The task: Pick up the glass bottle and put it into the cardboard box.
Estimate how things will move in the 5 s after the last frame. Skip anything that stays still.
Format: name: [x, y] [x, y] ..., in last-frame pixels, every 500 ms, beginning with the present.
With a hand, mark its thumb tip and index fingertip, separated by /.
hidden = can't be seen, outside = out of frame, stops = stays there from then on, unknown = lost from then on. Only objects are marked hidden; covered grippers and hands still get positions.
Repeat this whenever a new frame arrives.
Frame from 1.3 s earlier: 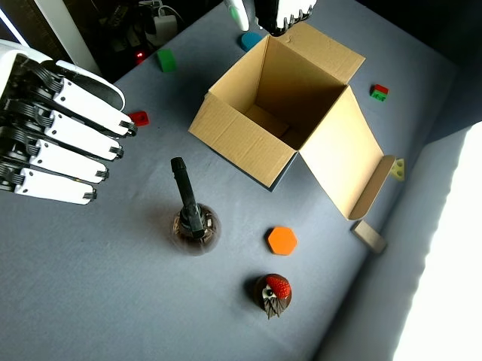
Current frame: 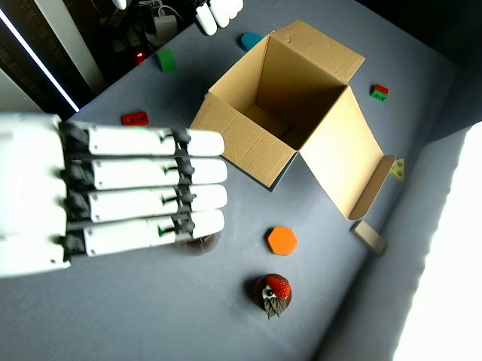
glass spray bottle with black nozzle: [194, 219] [194, 219] [194, 219] [195, 218] [195, 218] [193, 218] [190, 218] [188, 220] [189, 221] [193, 193] [217, 126]
left robot hand: [147, 169]/[221, 143] [169, 205]/[245, 186] [197, 212]/[266, 192] [190, 218]/[266, 205] [184, 222]/[263, 216] [182, 220]/[245, 215] [180, 219]/[228, 213] [175, 220]/[212, 213] [166, 219]/[206, 207] [165, 172]/[213, 148] [203, 85]/[257, 59]
right robot hand: [121, 8]/[211, 33] [101, 35]/[181, 62] [99, 50]/[176, 74] [124, 64]/[195, 82] [144, 75]/[210, 89] [145, 81]/[208, 93] [146, 86]/[207, 97] [148, 89]/[206, 100] [147, 89]/[206, 102] [144, 87]/[203, 105] outside

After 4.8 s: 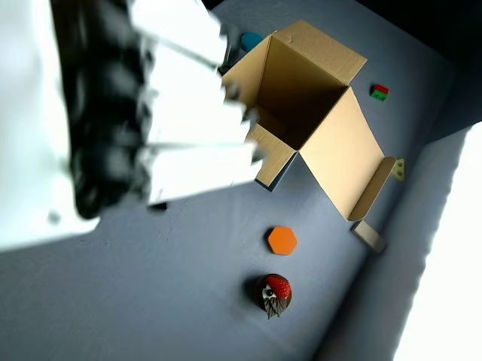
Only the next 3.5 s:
glass spray bottle with black nozzle: [194, 153] [251, 85] [279, 81] [277, 88] [278, 92] [279, 96] [273, 120] [273, 120]
left robot hand: [169, 109]/[222, 75] [252, 49]/[309, 34] [275, 54]/[320, 41] [267, 62]/[310, 51] [264, 65]/[310, 53] [260, 68]/[310, 54] [245, 65]/[331, 36] [200, 68]/[264, 49]
right robot hand: outside outside [144, 86]/[203, 100] [145, 86]/[204, 100] [147, 87]/[205, 100] [148, 87]/[206, 99] [141, 84]/[201, 98] [133, 81]/[192, 94]

